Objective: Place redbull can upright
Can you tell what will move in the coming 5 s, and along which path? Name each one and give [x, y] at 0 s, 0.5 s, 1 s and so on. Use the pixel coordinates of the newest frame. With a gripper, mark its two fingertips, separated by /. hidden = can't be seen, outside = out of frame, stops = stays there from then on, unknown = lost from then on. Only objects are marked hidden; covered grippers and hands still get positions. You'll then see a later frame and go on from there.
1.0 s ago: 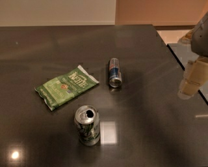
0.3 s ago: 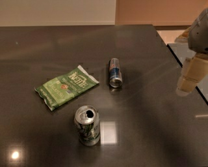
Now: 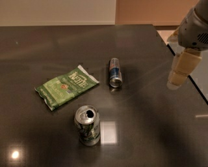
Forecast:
blue and silver Red Bull can: [115, 73] [115, 73] [115, 73] [115, 73] [115, 73] [115, 73] [115, 73] [115, 73] [115, 73] [117, 71] [119, 69]
robot gripper: [171, 87]/[168, 41] [152, 78]/[158, 41] [131, 72]/[148, 43] [120, 71]/[146, 48] [108, 71]/[143, 53] [103, 70]/[141, 55] [101, 69]/[138, 56] [100, 70]/[137, 59] [102, 71]/[132, 64] [109, 69]/[124, 65] [109, 64]/[121, 61]

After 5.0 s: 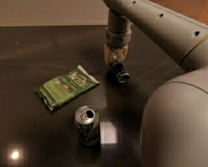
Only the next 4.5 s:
blue and silver Red Bull can: [119, 69] [120, 65] [122, 62] [121, 60] [121, 57] [122, 56] [124, 58] [125, 60] [125, 64] [123, 65]
robot gripper: [109, 64]/[121, 61] [108, 59]/[119, 55] [109, 55]/[118, 49] [109, 52]/[117, 45] [110, 49]/[117, 41] [112, 48]/[119, 39] [116, 51]/[123, 40] [118, 55]/[126, 42] [119, 59]/[126, 46] [117, 60]/[124, 47]

